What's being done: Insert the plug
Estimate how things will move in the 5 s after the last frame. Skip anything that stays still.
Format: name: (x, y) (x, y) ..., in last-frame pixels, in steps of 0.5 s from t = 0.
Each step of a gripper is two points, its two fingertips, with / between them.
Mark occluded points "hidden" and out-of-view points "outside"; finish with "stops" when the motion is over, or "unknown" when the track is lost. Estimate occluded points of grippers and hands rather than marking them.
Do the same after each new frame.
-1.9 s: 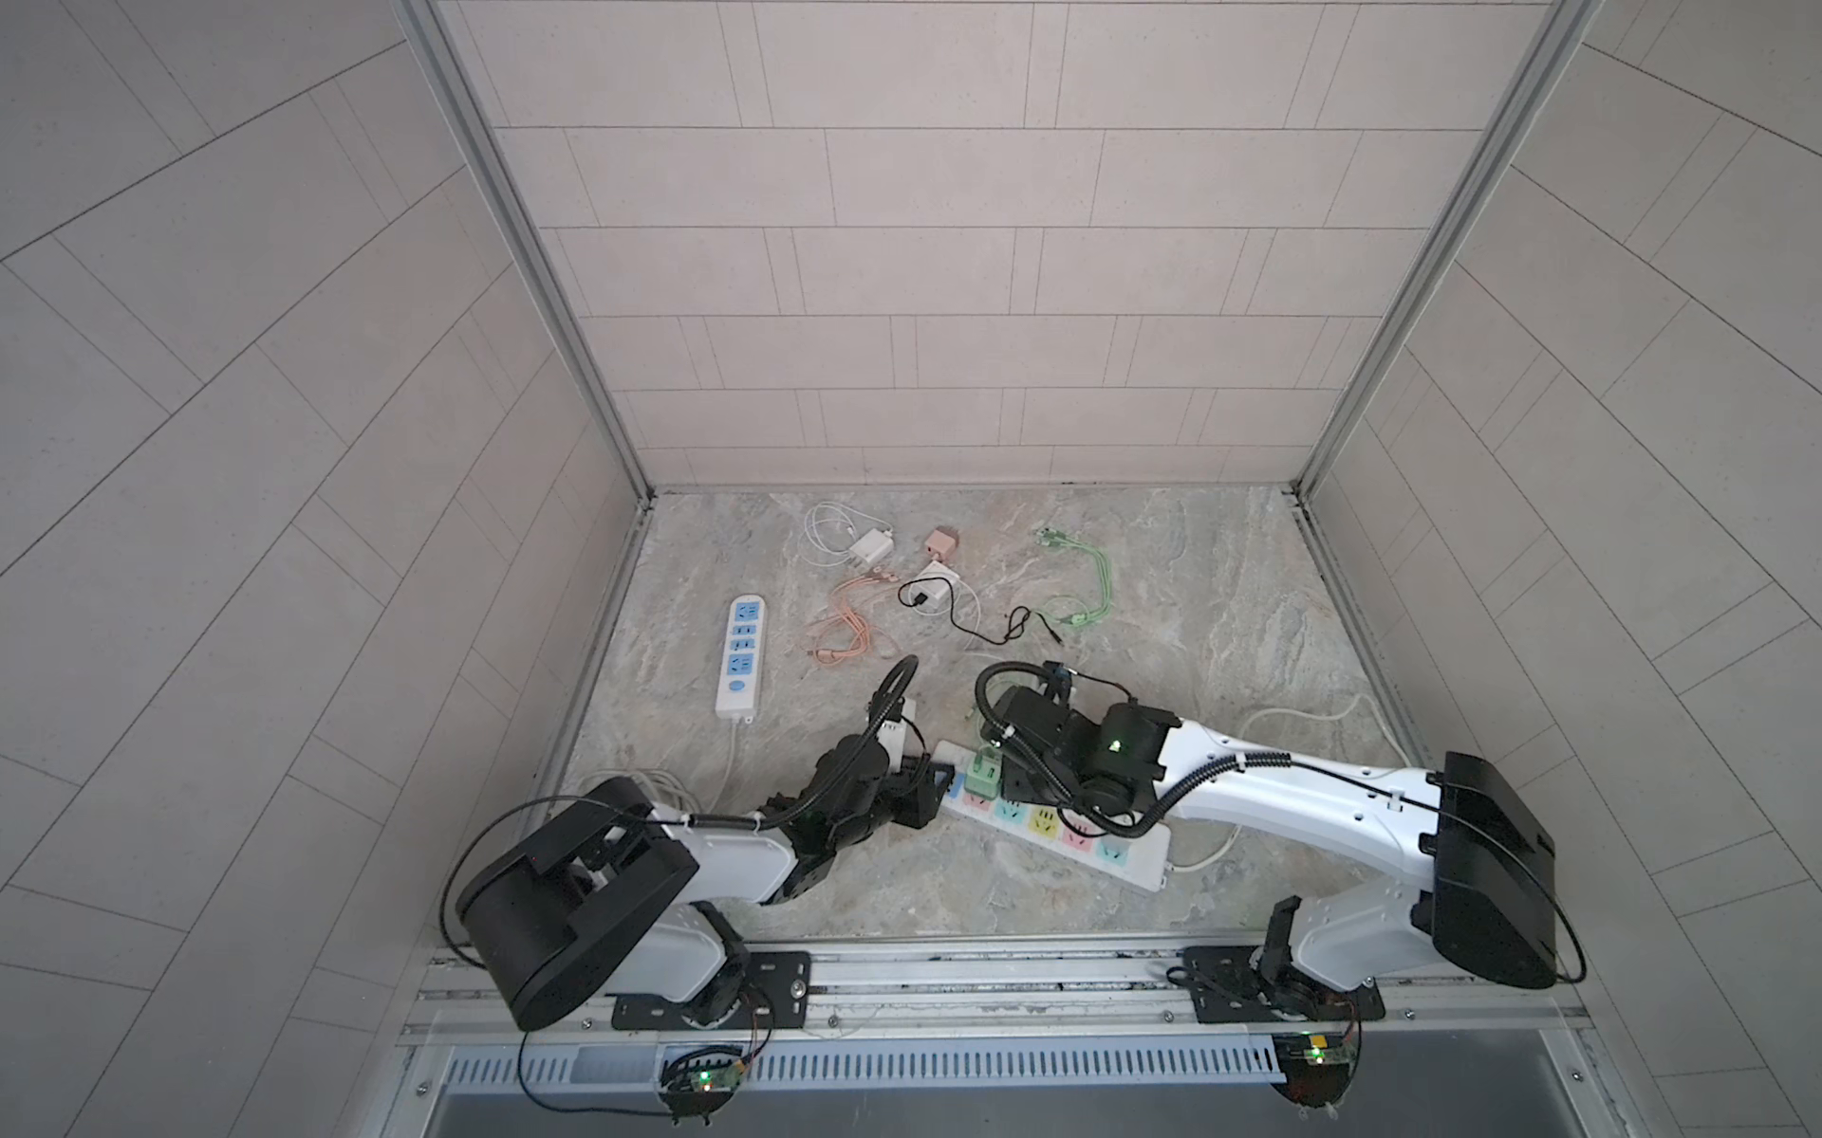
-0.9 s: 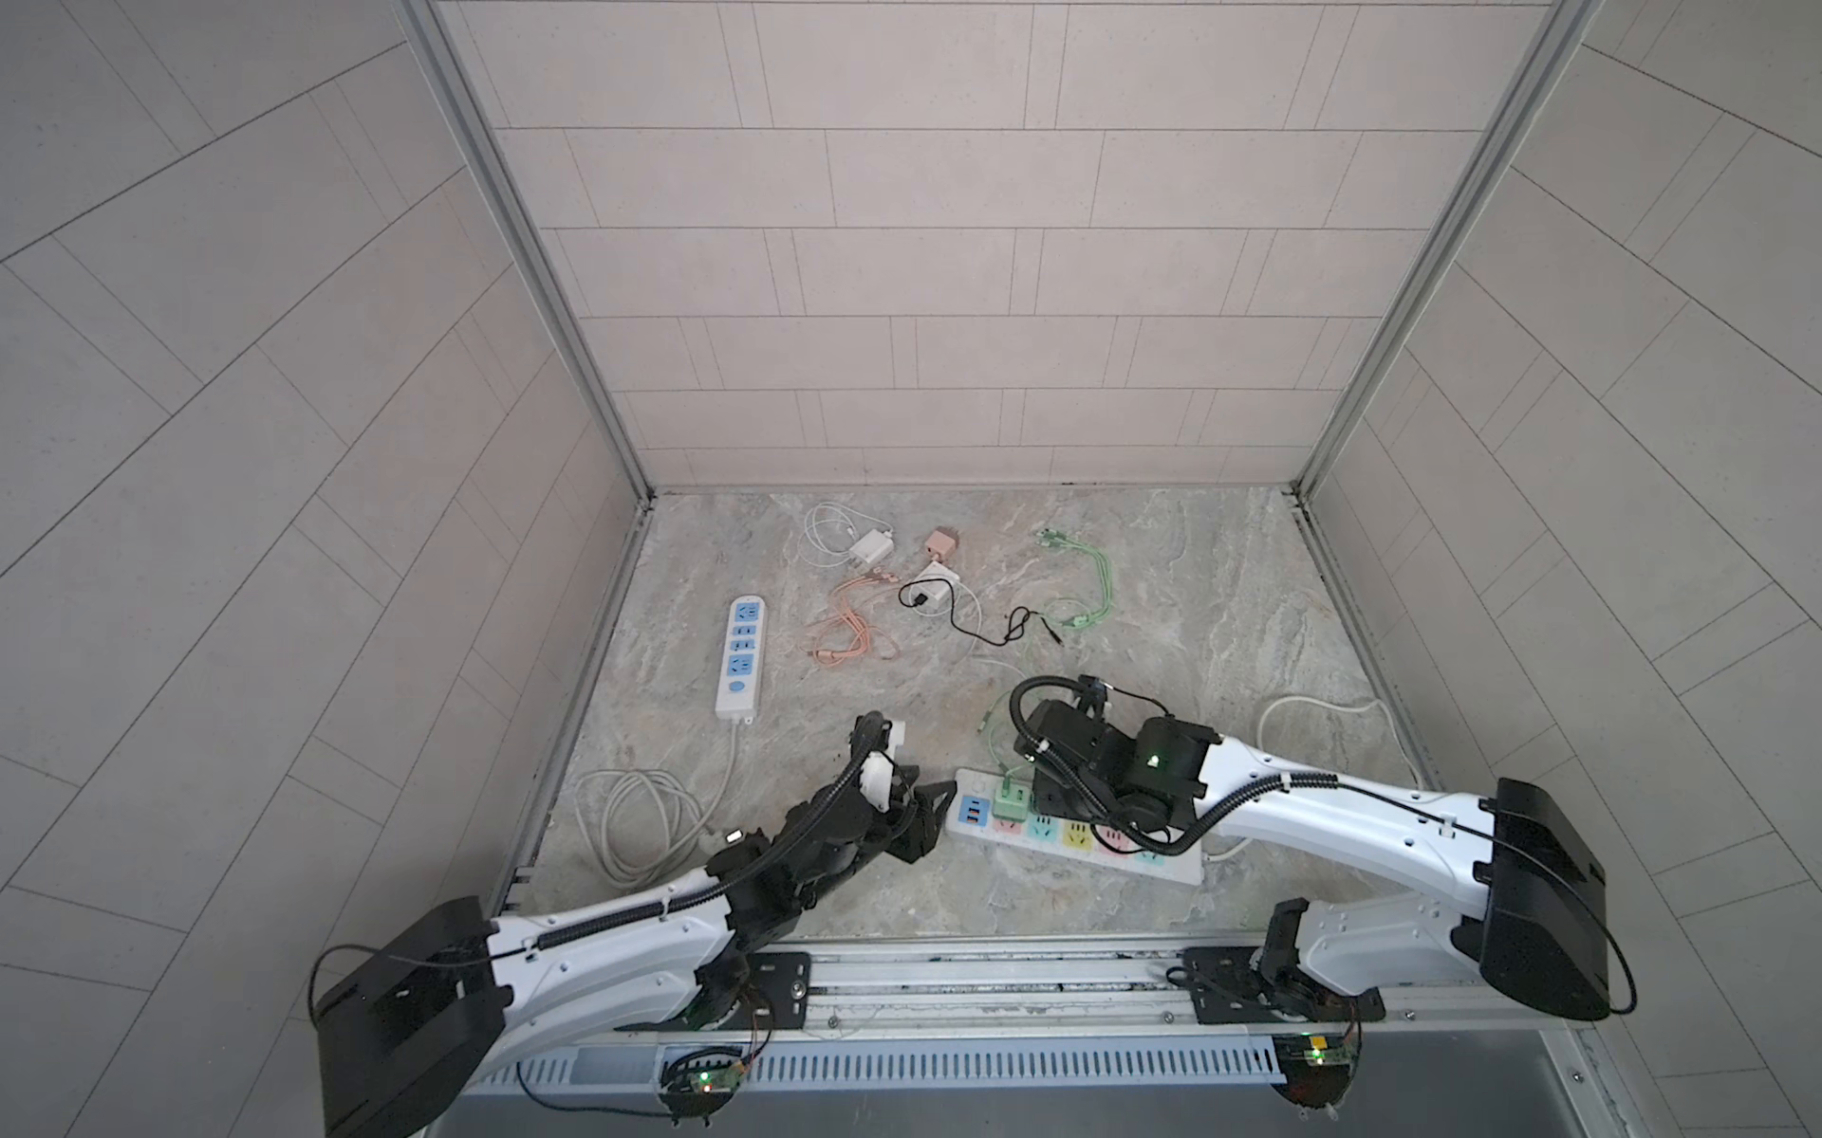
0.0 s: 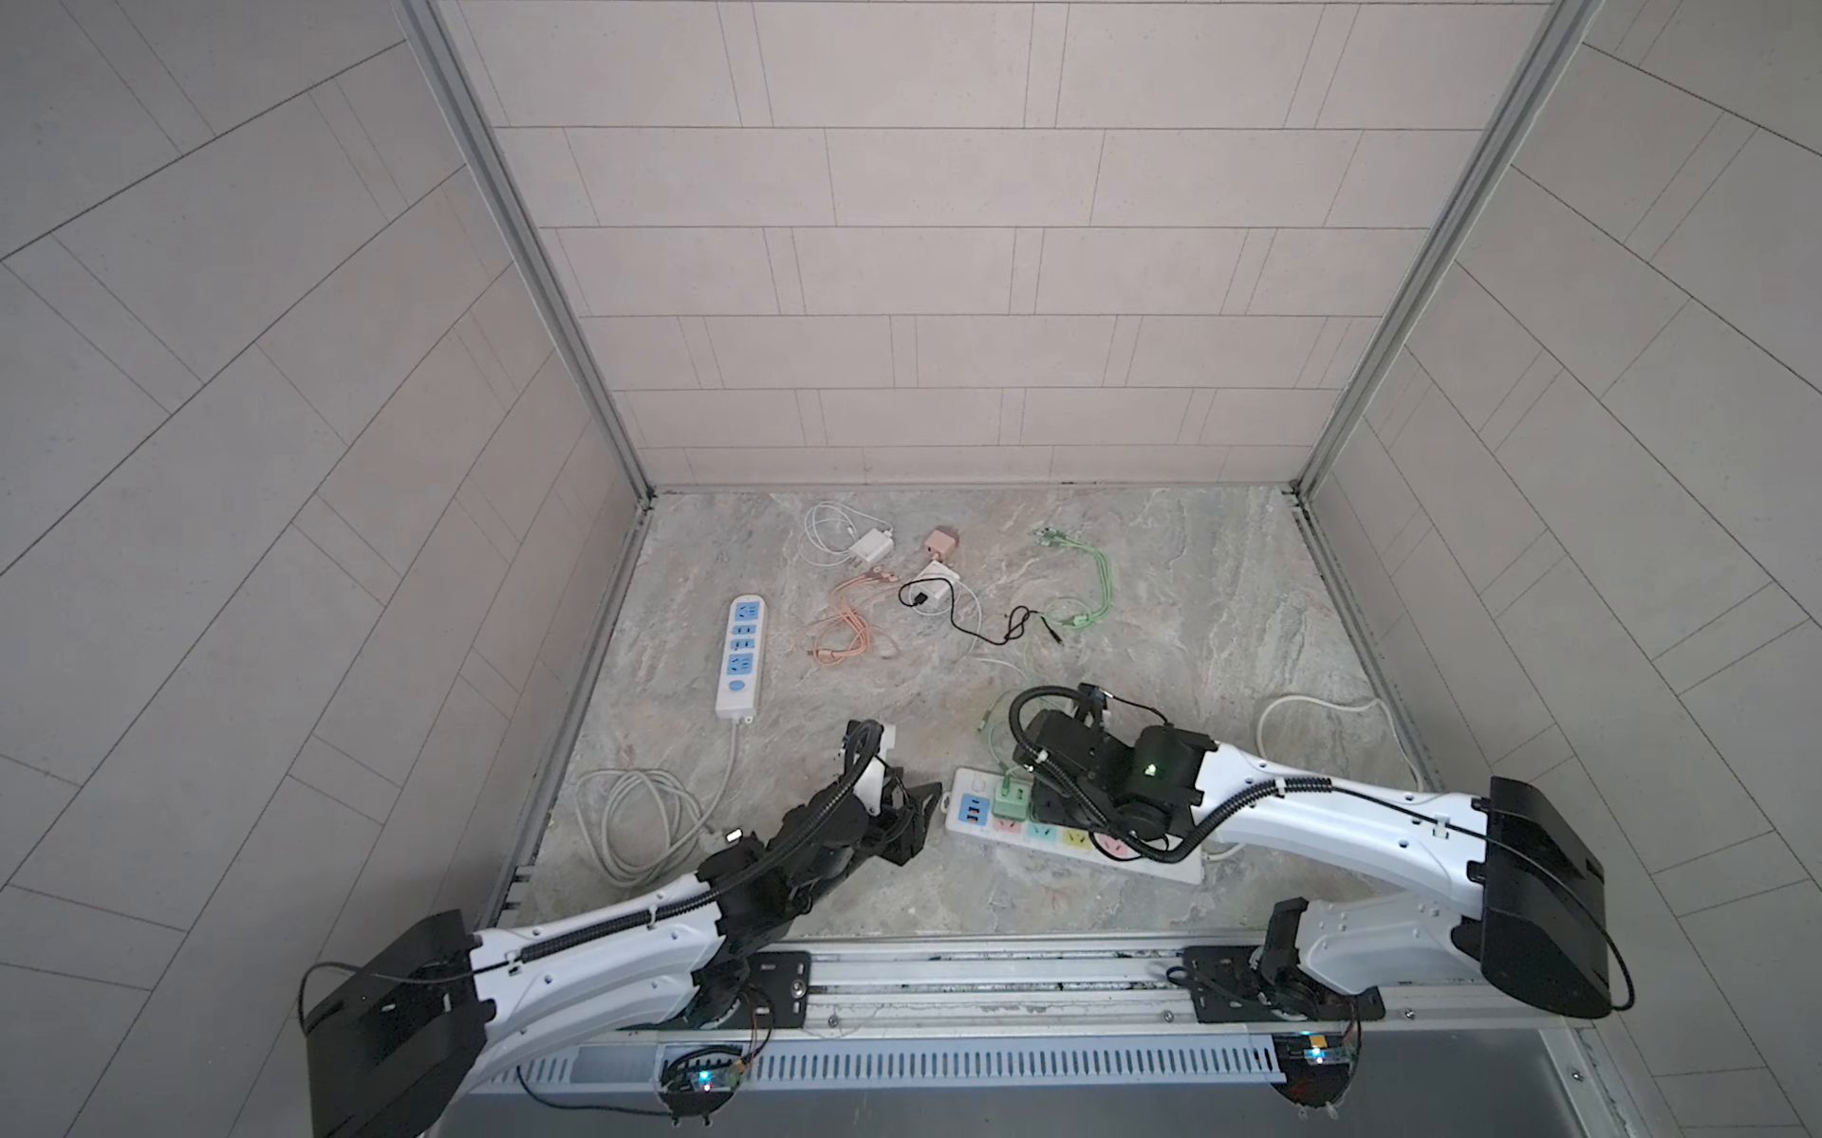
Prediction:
right gripper: (1039, 794)/(1033, 817) (1031, 791)/(1028, 814) (1025, 798)/(1022, 820) (1028, 802)/(1025, 825) (1019, 802)/(1016, 825) (1008, 811)/(1005, 836) (1014, 817)/(1011, 842) (1022, 819)/(1019, 845) (1031, 822)/(1028, 848) (1038, 823)/(1036, 848) (1055, 823)/(1054, 851)

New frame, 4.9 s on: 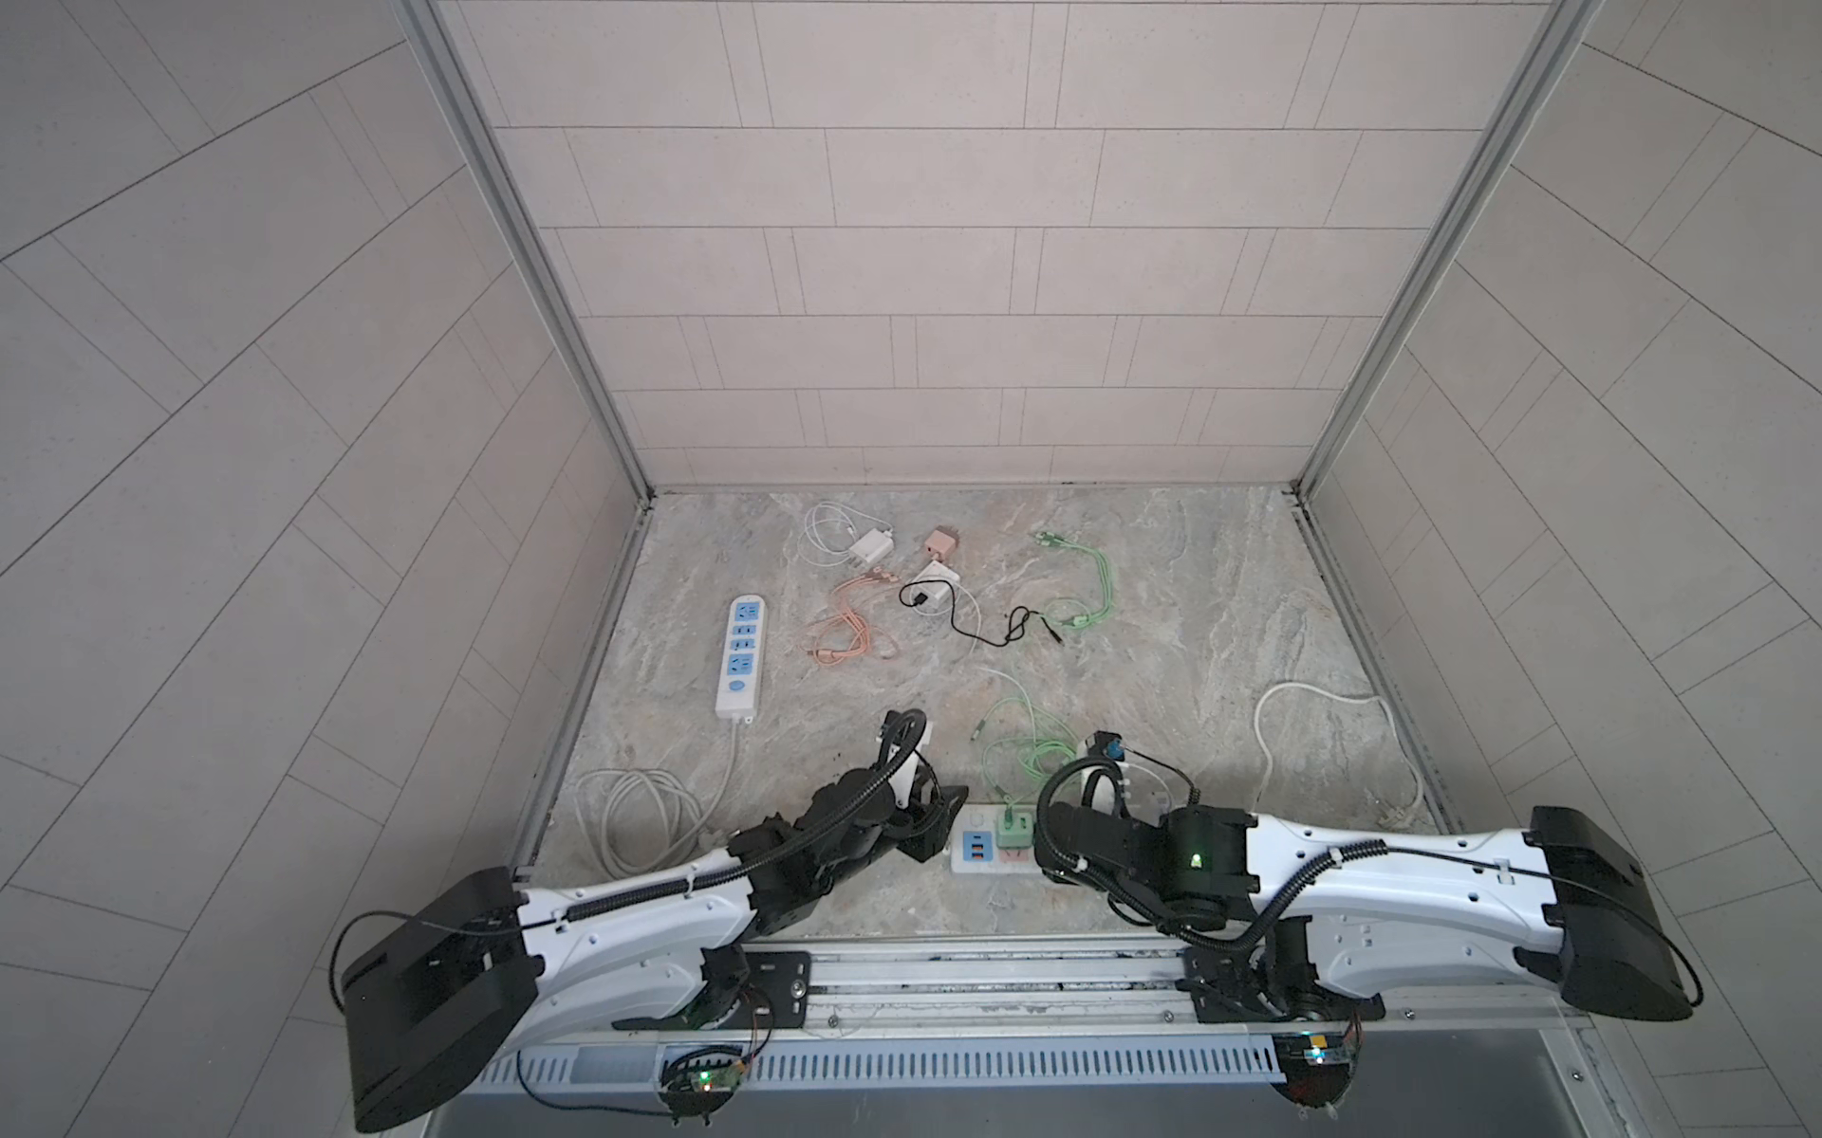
left gripper: (957, 785)/(968, 788) (914, 720)/(934, 717) (917, 609)/(942, 615) (920, 597)/(948, 603) (925, 592)/(954, 597) (931, 580)/(959, 589) (937, 575)/(959, 583) (935, 578)/(958, 587) (935, 584)/(958, 592) (933, 584)/(956, 592) (917, 582)/(940, 589)
right gripper: (1048, 825)/(1045, 851) (1085, 814)/(1090, 851) (1102, 828)/(1110, 862) (1096, 838)/(1104, 870) (1090, 842)/(1099, 876) (1082, 828)/(1088, 859) (1076, 817)/(1082, 845) (1103, 831)/(1105, 861) (1113, 851)/(1114, 883) (1098, 869)/(1102, 903) (1096, 854)/(1102, 887)

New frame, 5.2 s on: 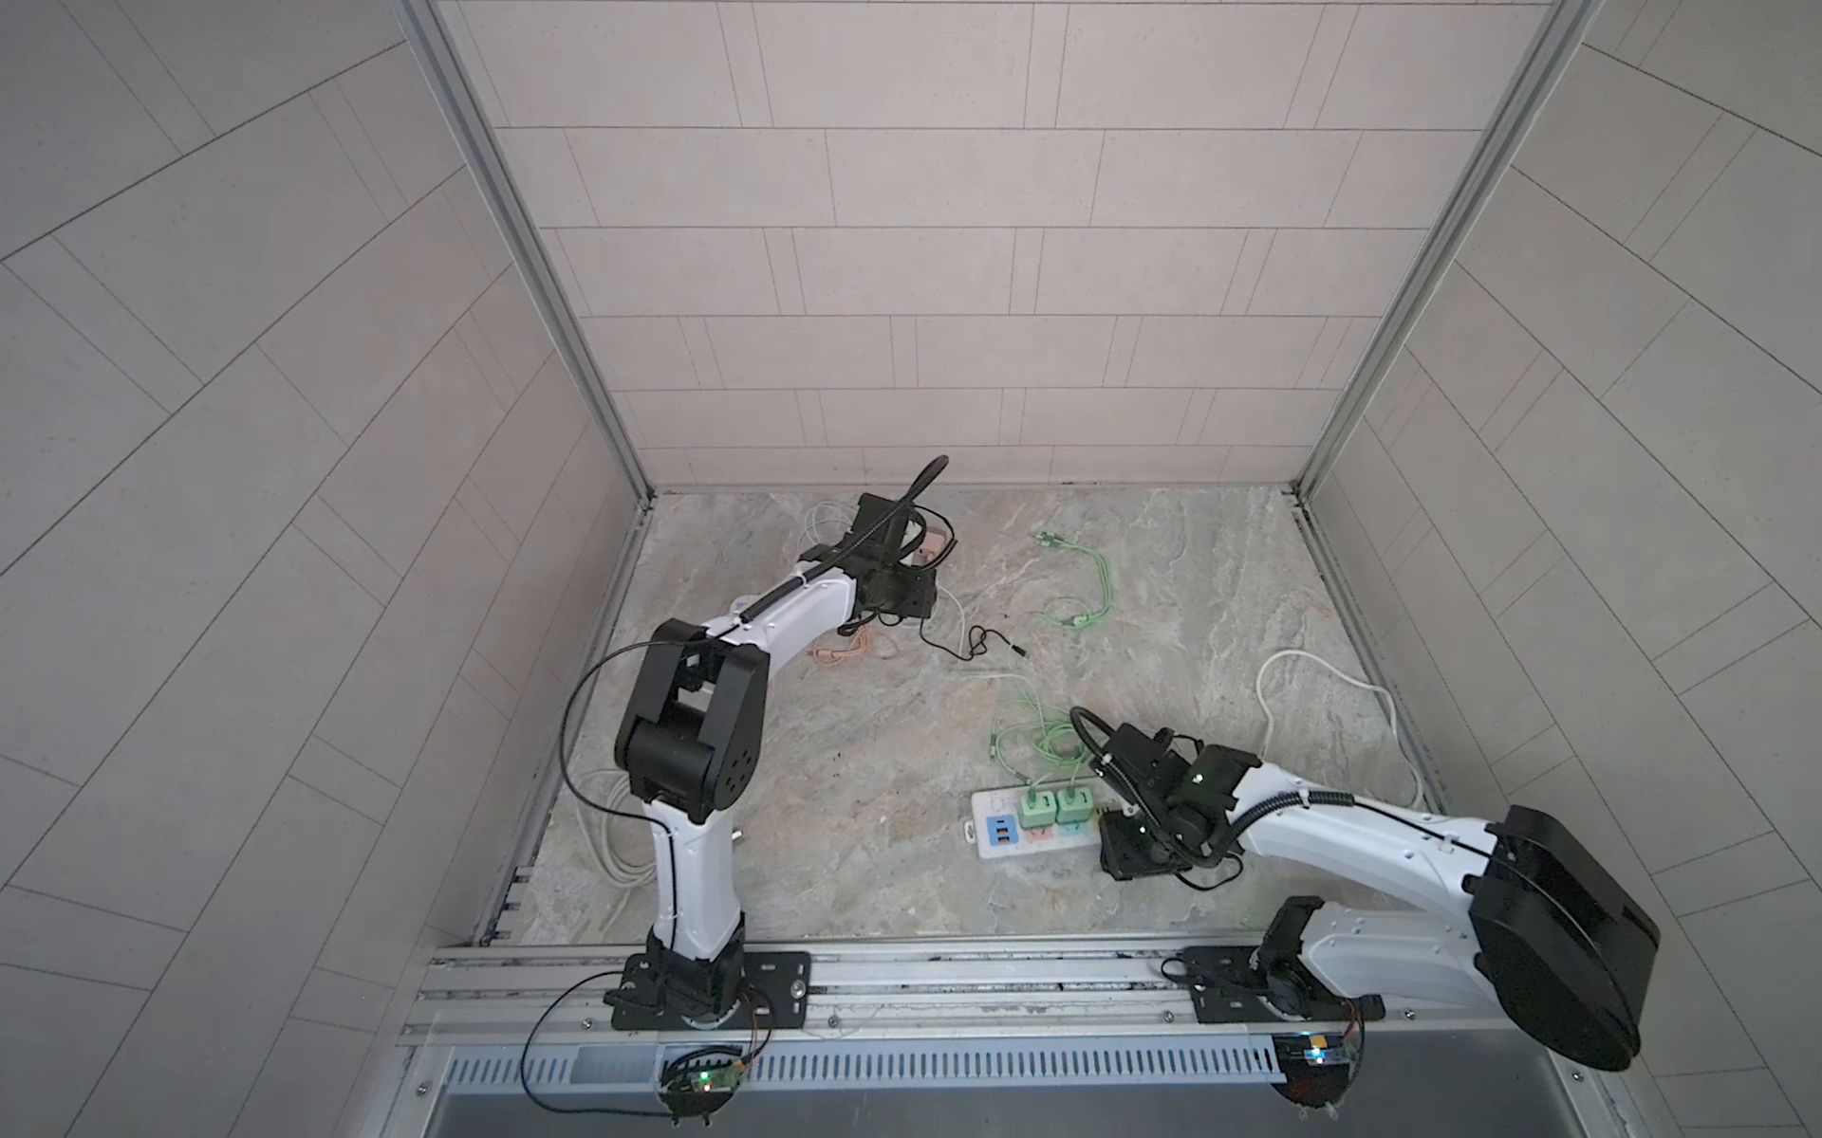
white power strip with colored sockets: (1093, 814) (1065, 740) (1059, 721) stops
green charger: (1036, 805) (1011, 731) (1005, 715) stops
green charger: (1073, 802) (1045, 728) (1039, 712) stops
left gripper: (908, 586)/(931, 592) (857, 603)/(880, 606) (838, 633)/(861, 633) (893, 666)/(916, 674) (904, 698)/(927, 704) (860, 640)/(883, 646) (902, 704)/(921, 716) (932, 766)/(949, 783) (919, 783)/(936, 797) (906, 788)/(926, 798) (901, 778)/(920, 792)
right gripper: (1102, 839)/(1107, 871) (1070, 757)/(1073, 788) (1073, 714)/(1068, 740) (1087, 725)/(1081, 745) (1100, 758)/(1097, 778) (1104, 760)/(1101, 780) stops

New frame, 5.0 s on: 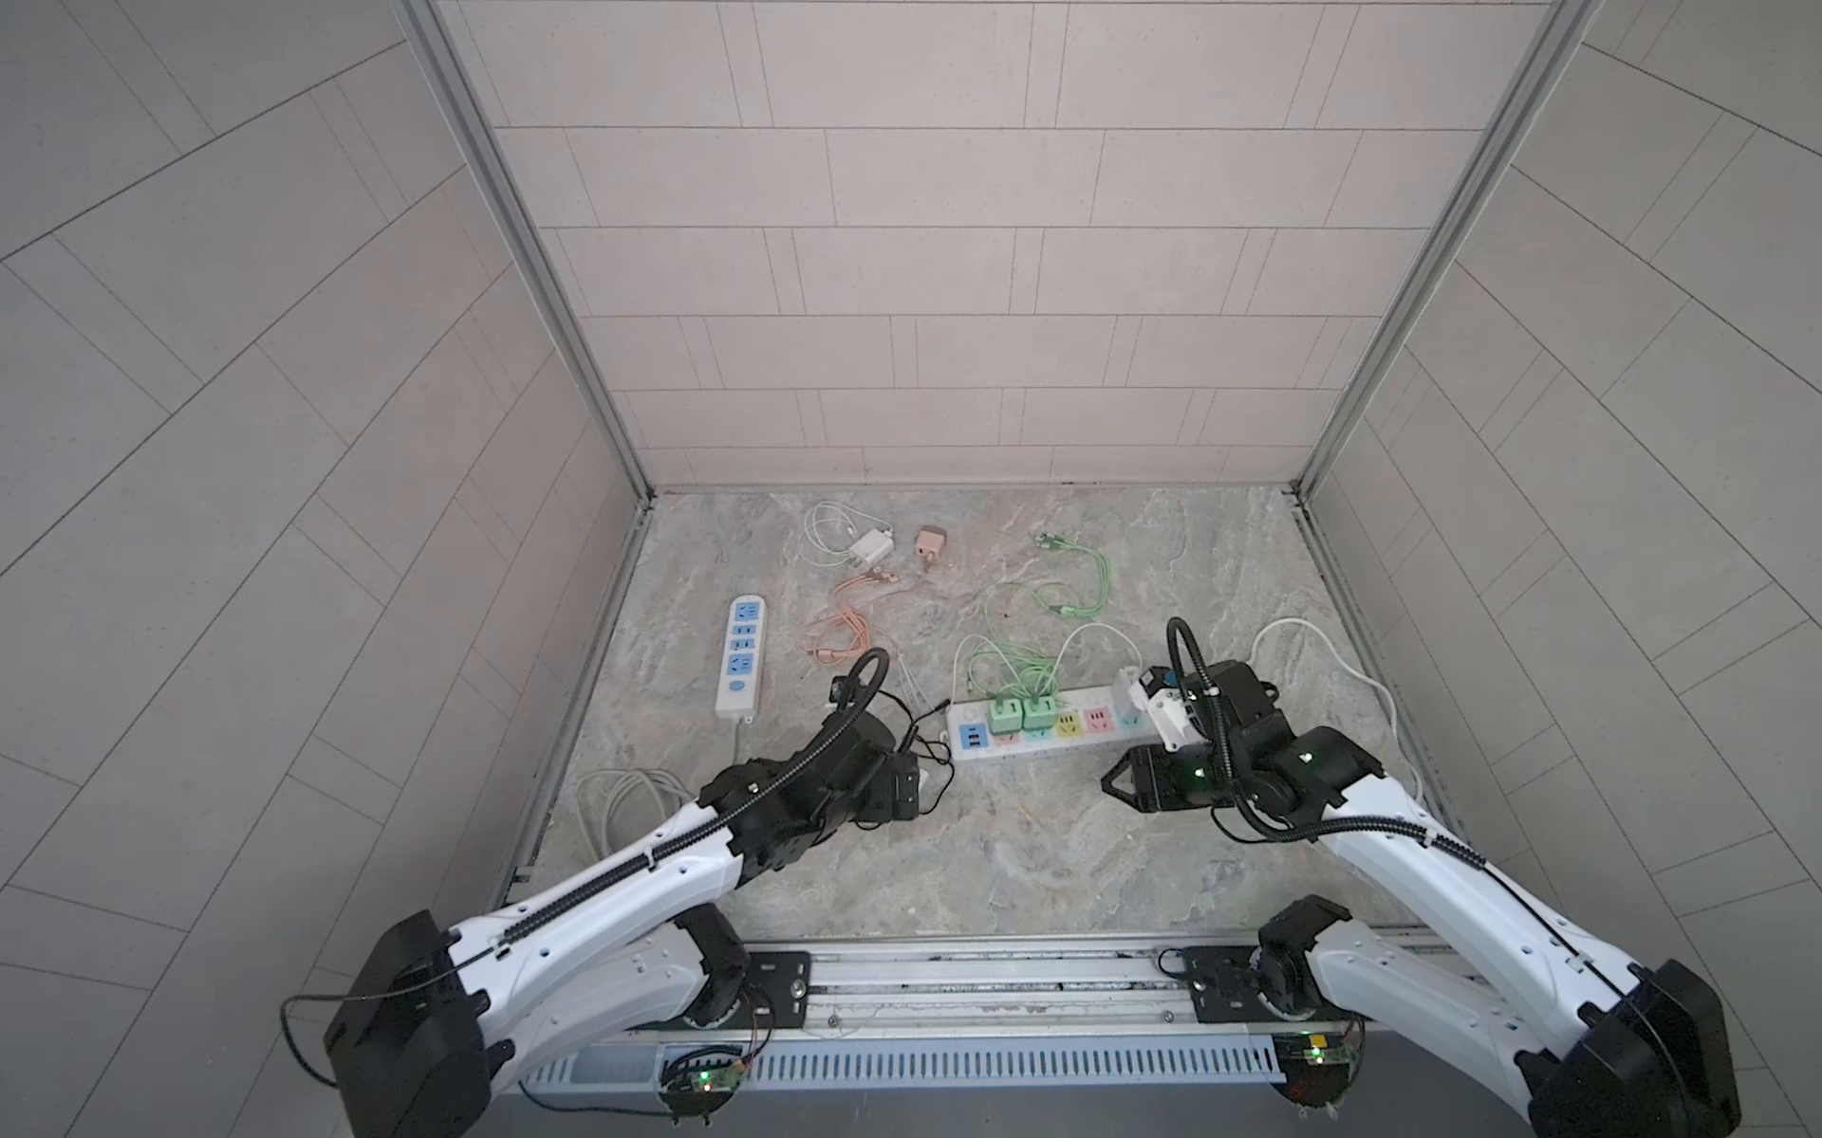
white charger with black cable: hidden hidden hidden hidden hidden (910, 791) (925, 790) (931, 795) (938, 814) (934, 823) hidden
left gripper: (900, 777)/(920, 791) (912, 793)/(932, 809) (933, 809)/(950, 827) (932, 803)/(949, 825) (904, 779)/(924, 802) (904, 769)/(931, 786) (916, 775)/(948, 787) (923, 784)/(956, 800) (933, 805)/(967, 822) (934, 819)/(969, 836) (932, 829)/(963, 847)

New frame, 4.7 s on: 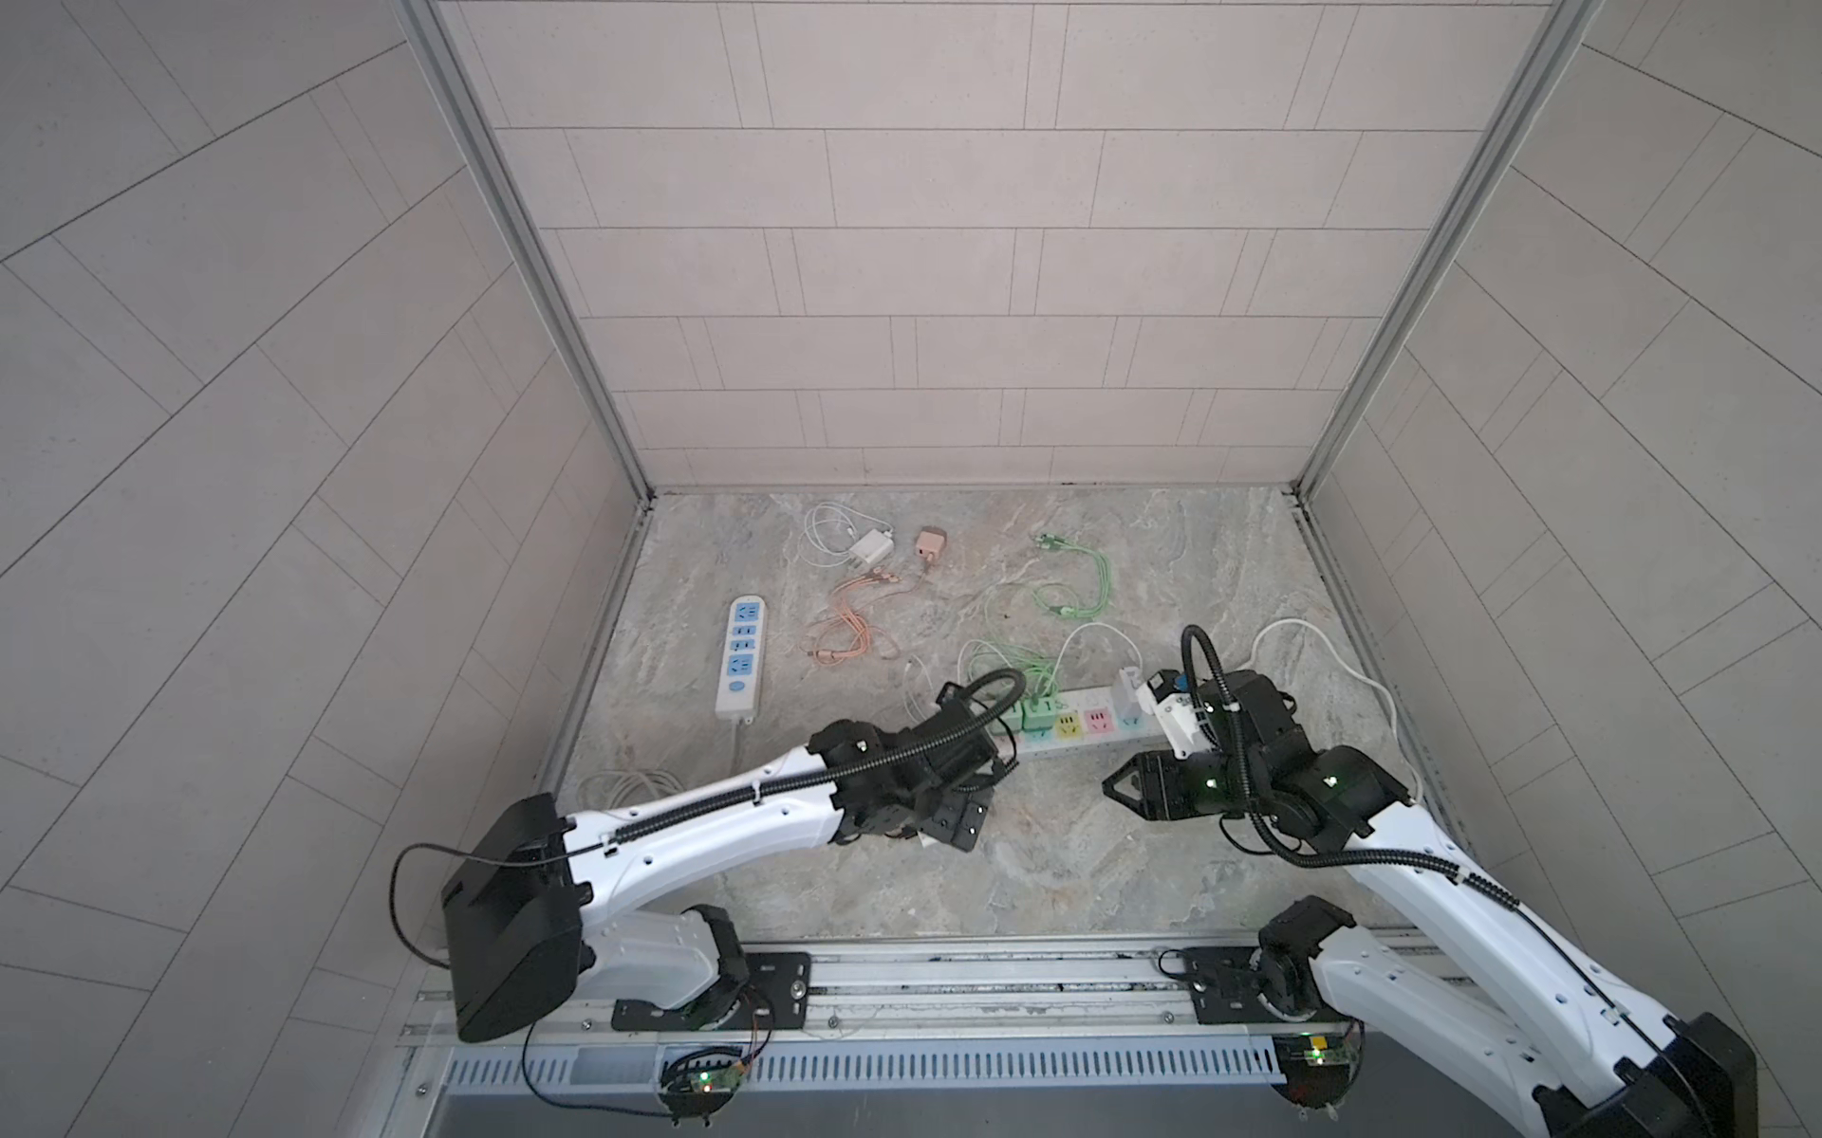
white charger with black cable: (934, 825) hidden hidden hidden (925, 774) (922, 774) hidden hidden hidden hidden hidden
left gripper: (937, 828)/(971, 845) (929, 830)/(958, 848) (921, 832)/(945, 852) (911, 810)/(926, 832) (904, 772)/(912, 797) stops
right gripper: (1104, 780)/(1102, 794) (1096, 786)/(1093, 800) (1087, 793)/(1084, 807) (1066, 810)/(1064, 826) (1009, 807)/(1009, 824) (934, 765)/(937, 785) (919, 757)/(924, 779) (917, 745)/(921, 770) (922, 739)/(925, 764) (928, 747)/(931, 772) (927, 754)/(929, 777)

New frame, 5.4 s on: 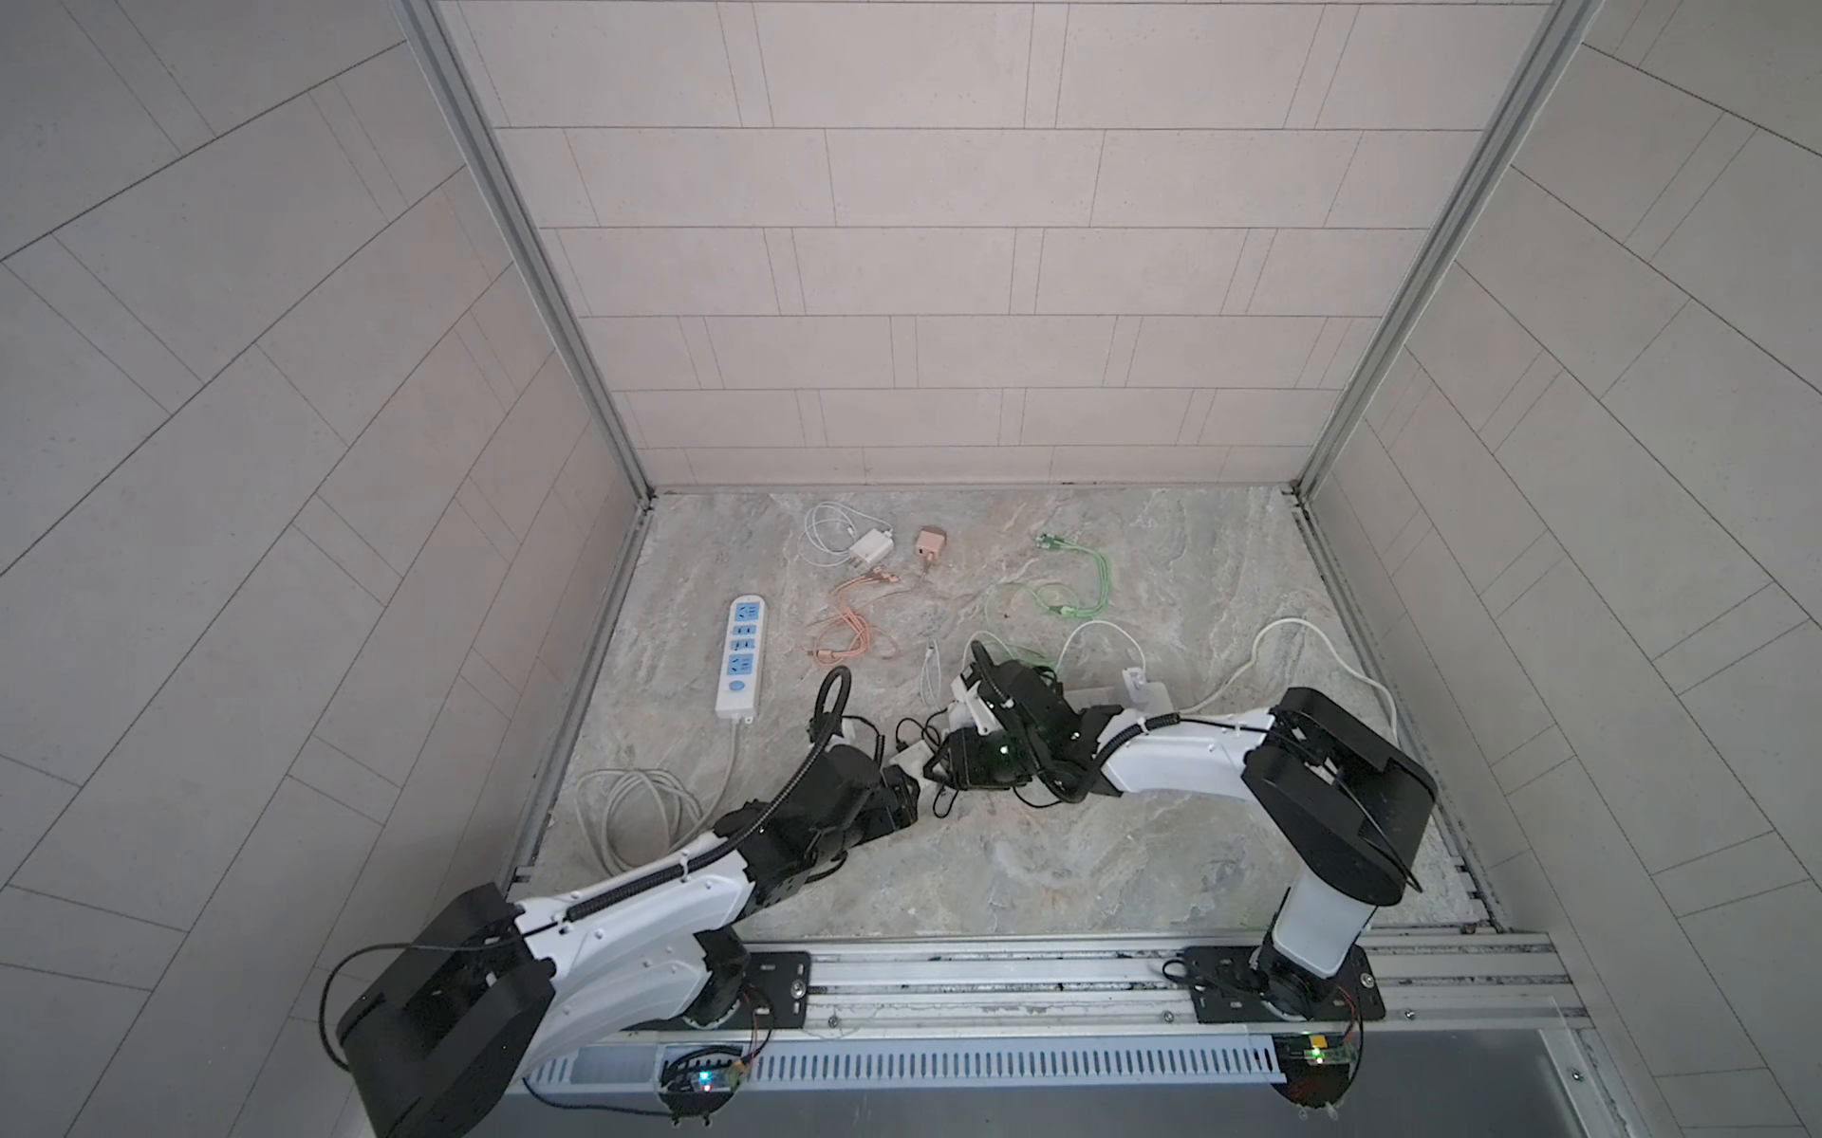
left gripper: (902, 768)/(920, 791) (897, 771)/(917, 791) (902, 771)/(922, 794) (925, 774)/(939, 797) (934, 768)/(946, 790) (934, 760)/(948, 780) stops
right gripper: (925, 760)/(928, 780) (914, 782)/(917, 799) (934, 771)/(937, 788) (994, 765)/(996, 780) (1026, 765)/(1028, 780) (1056, 774)/(1059, 788) (1004, 745)/(1009, 760) (948, 749)/(951, 765) (918, 740)/(921, 759) stops

